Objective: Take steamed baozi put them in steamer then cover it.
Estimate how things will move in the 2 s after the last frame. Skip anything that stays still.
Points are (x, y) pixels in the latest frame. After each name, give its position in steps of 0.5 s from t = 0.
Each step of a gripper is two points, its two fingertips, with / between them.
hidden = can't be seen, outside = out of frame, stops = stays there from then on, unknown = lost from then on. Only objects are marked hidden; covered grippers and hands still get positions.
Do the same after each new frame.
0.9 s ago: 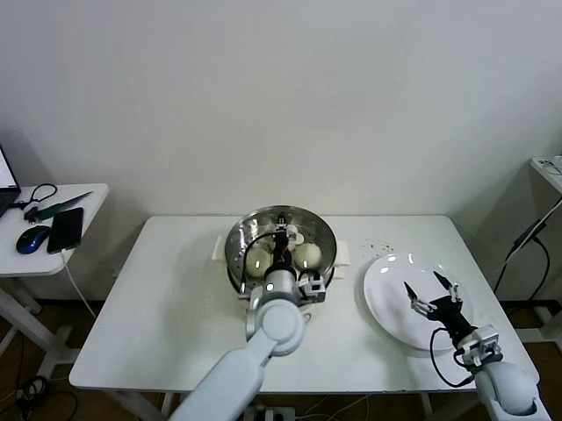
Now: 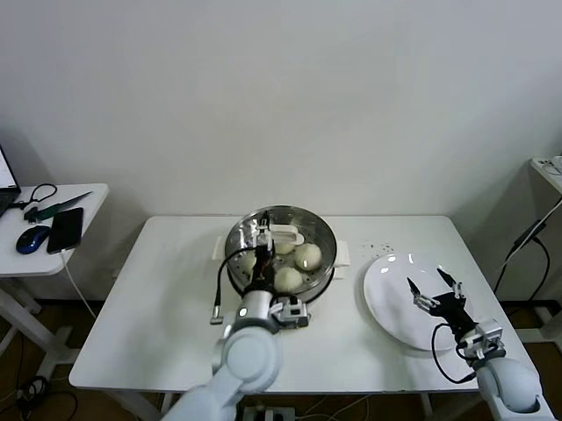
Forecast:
robot's left gripper: (268, 211)/(274, 238) (205, 229)/(224, 253) (167, 256)/(202, 270) (135, 282)/(175, 284) (124, 292)/(164, 292)
robot's right gripper: (437, 273)/(407, 282) (433, 275)/(402, 283) (426, 274)/(396, 283) stops

